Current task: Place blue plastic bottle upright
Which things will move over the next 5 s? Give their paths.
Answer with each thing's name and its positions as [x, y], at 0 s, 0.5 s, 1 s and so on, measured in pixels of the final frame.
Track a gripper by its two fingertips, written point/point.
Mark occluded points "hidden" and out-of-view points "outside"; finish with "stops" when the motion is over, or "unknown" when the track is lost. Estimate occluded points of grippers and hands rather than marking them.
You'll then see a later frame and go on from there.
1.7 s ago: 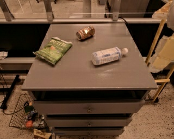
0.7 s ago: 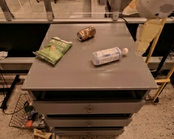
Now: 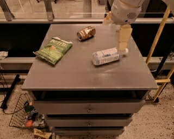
clear plastic bottle with blue label: [108, 56] [108, 56] [108, 56] [108, 56] [109, 55] [109, 54] [110, 53] [108, 44] [108, 40] [108, 38] [109, 37]
robot gripper with yellow fingers: [121, 53]/[104, 24] [117, 61]/[105, 35] [116, 67]/[108, 44] [116, 67]/[108, 45] [116, 66]/[109, 46] [116, 63]/[110, 46] [115, 59]/[111, 47] [114, 51]/[109, 37] [113, 48]/[108, 33] [114, 45]/[107, 31] [115, 43]/[106, 29]

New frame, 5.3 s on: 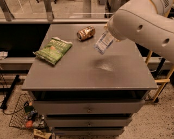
clear plastic bottle with blue label: [110, 36] [111, 33] [117, 25] [121, 22] [124, 20] [122, 21] [120, 21] [119, 28] [116, 31] [114, 31] [114, 31]
robot gripper with yellow fingers: [116, 41]/[105, 28] [115, 36]/[109, 27] [110, 19]/[122, 22] [113, 19]/[126, 18] [116, 18]/[130, 17] [114, 19]/[128, 18] [113, 19]/[127, 18] [112, 27]/[126, 26] [109, 31]/[123, 28] [107, 32]/[121, 29] [107, 32]/[121, 29]

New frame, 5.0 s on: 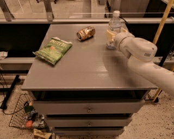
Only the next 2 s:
robot gripper with yellow fingers: [107, 32]/[121, 29] [104, 34]/[120, 30] [107, 36]/[127, 31] [112, 39]/[138, 32] [117, 41]/[149, 33]

